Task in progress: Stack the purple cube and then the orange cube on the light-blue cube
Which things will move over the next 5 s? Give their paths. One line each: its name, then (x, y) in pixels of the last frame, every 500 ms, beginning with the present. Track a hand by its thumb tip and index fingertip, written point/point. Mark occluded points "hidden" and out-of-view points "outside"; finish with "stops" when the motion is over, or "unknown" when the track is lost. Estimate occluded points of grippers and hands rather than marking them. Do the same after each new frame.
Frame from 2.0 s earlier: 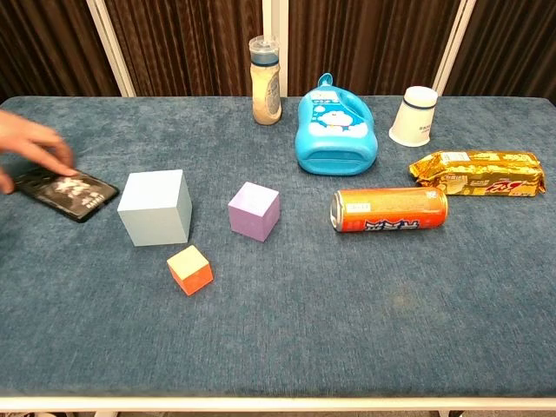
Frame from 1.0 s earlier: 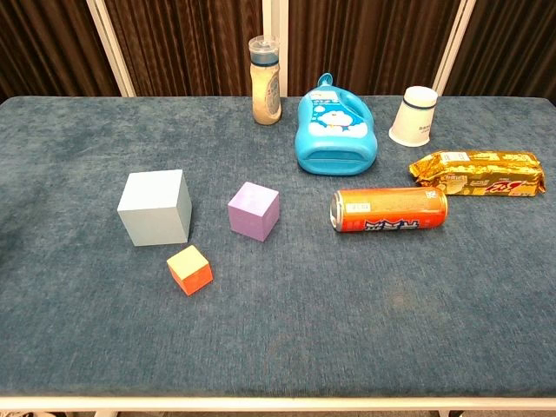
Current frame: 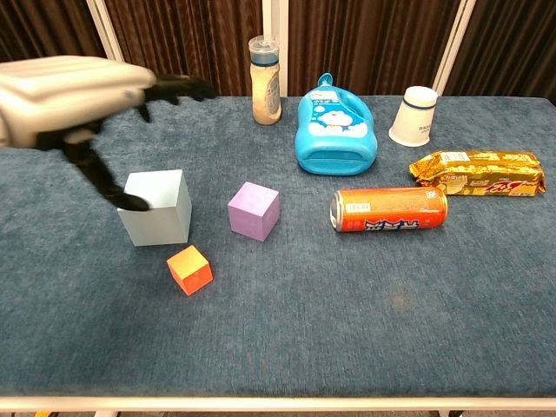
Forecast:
purple cube: (254, 210) (254, 210) (254, 210) (254, 210) (254, 210) (255, 210) (252, 190) (214, 152) (135, 132) (144, 152) (143, 165)
robot hand: (146, 207)/(214, 95) (192, 215)/(261, 130) (228, 228)/(300, 158) (236, 230)/(303, 173) (238, 225)/(300, 181) (240, 222)/(289, 186) (239, 204)/(284, 165) (203, 167)/(240, 122) (129, 148)/(157, 98) (135, 170)/(166, 121) (135, 182)/(164, 134)

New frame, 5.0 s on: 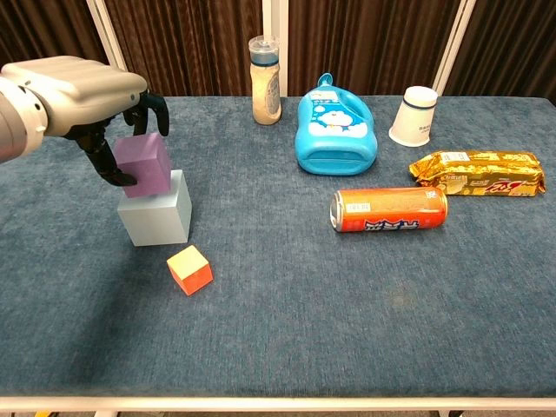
purple cube: (143, 165) (149, 172) (151, 176) stops
robot hand: (135, 182)/(164, 134) (140, 192)/(173, 142) (142, 199)/(179, 145) (128, 191)/(176, 121) (99, 153)/(159, 69) (98, 204)/(185, 141) (128, 271)/(224, 239) (160, 295)/(248, 277) (175, 287)/(255, 273) (174, 279)/(248, 269) (173, 286)/(240, 277)

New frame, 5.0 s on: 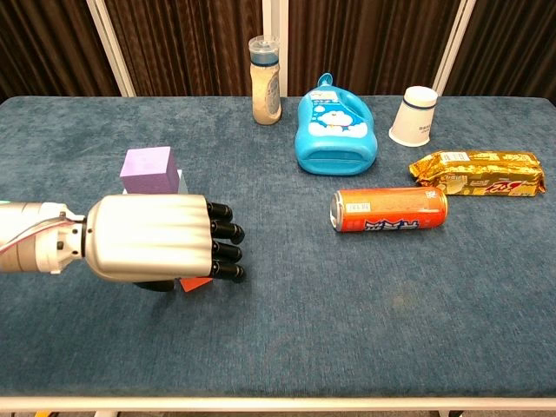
orange cube: (190, 268) (187, 268) (180, 269) (158, 263) (96, 231) (23, 172) (28, 113) (56, 98) (110, 126) (124, 123) (134, 132)
robot hand: (173, 286)/(240, 277) (178, 291)/(234, 284) (171, 291)/(224, 285) (148, 287)/(201, 274) (85, 254)/(140, 235) (19, 194)/(67, 167) (34, 130)/(66, 88) (65, 107)/(83, 57) (119, 127)/(126, 80) (132, 121)/(132, 74) (141, 130)/(138, 83)

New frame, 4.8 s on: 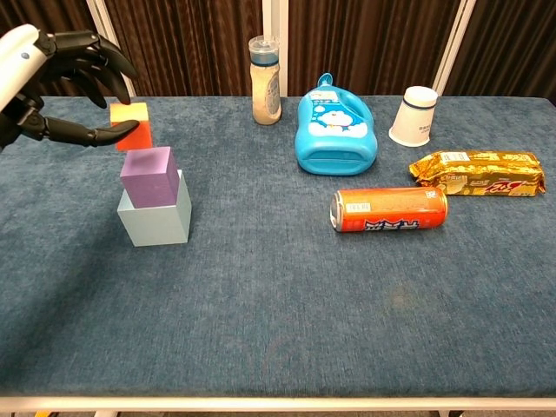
orange cube: (131, 126) (138, 141) (148, 146) (156, 149) (158, 147) (159, 140) (159, 138) (151, 139) (144, 145) stops
robot hand: (138, 123)/(135, 76) (145, 140)/(142, 94) (154, 145)/(154, 100) (162, 148)/(163, 103) (164, 145)/(165, 100) (164, 137)/(165, 91) (163, 135)/(165, 88) (155, 137)/(155, 91) (148, 143)/(150, 99) (151, 155)/(157, 104) (137, 160)/(143, 66)

